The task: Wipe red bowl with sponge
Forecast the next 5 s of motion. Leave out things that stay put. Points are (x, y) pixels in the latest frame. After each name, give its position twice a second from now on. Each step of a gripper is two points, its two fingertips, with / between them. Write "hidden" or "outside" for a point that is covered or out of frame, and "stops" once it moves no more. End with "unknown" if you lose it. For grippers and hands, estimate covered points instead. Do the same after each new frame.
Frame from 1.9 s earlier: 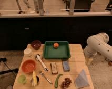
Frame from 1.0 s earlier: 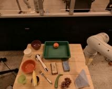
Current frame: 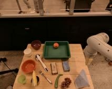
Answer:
robot's right gripper: (87, 65)/(83, 52) (87, 65)/(83, 52) (87, 68)/(78, 56) (87, 70)/(74, 62) (87, 71)/(73, 64) (81, 68)/(67, 65) (76, 66)/(63, 65) (76, 66)/(63, 65) (74, 64)/(62, 65) (73, 63)/(62, 65) (72, 63)/(62, 65)

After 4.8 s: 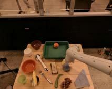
blue sponge: (66, 66) (66, 66) (66, 66) (66, 66) (66, 66) (66, 65) (66, 63) (63, 61) (59, 60) (58, 60) (54, 59)
robot's right gripper: (72, 63)/(62, 65) (71, 62)/(61, 65) (70, 62)/(60, 65) (70, 63)/(60, 65) (67, 64)/(63, 65) (65, 63)/(65, 63) (65, 61)/(64, 61) (62, 59)/(61, 59) (60, 58)/(59, 58) (60, 58)/(59, 58) (54, 57)/(53, 57)

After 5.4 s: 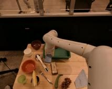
blue sponge: (48, 58) (43, 59) (41, 59) (39, 60) (34, 62) (29, 64) (30, 64) (30, 64) (29, 65) stops
robot's right gripper: (49, 56)/(49, 56) (43, 56)/(42, 56) (42, 57)/(42, 57) (42, 57)/(41, 57) (36, 59)/(35, 59) (30, 61)/(30, 61) (31, 61)/(30, 61) (31, 61)/(31, 61) (31, 61)/(31, 61) (31, 61)/(30, 61) (31, 62)/(30, 62)

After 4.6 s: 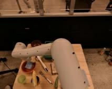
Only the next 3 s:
blue sponge: (29, 65) (28, 65) (28, 65) (29, 67) (30, 68) (28, 67) (26, 66)
robot's right gripper: (31, 62)/(30, 61) (31, 62)/(30, 62) (28, 61)/(28, 61) (28, 63)/(28, 63) (30, 65)/(30, 65) (29, 63)/(29, 63) (27, 62)/(26, 62)

